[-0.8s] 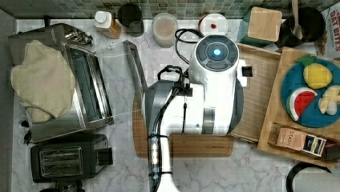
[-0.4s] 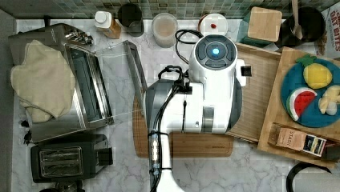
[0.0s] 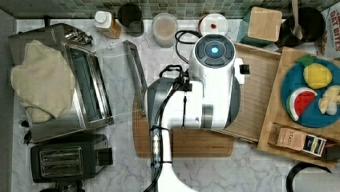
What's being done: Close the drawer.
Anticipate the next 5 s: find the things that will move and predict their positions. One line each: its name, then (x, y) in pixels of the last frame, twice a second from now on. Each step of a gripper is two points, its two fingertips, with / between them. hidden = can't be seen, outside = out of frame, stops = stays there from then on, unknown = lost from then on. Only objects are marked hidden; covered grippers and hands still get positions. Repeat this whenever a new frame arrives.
wooden drawer: (245, 92) (245, 92) (245, 92) (245, 92) (245, 92) (245, 92) (246, 92) (248, 93) (250, 93) (266, 98) (284, 103)
gripper: (204, 90)/(200, 87) (204, 77)/(200, 74) (200, 79)/(196, 77) (196, 83)/(192, 81) (197, 76)/(193, 74) (198, 73)/(194, 72) (200, 75)/(197, 74) (201, 76)/(197, 75) (206, 76)/(202, 75) (220, 80)/(216, 79) (246, 86)/(242, 85)

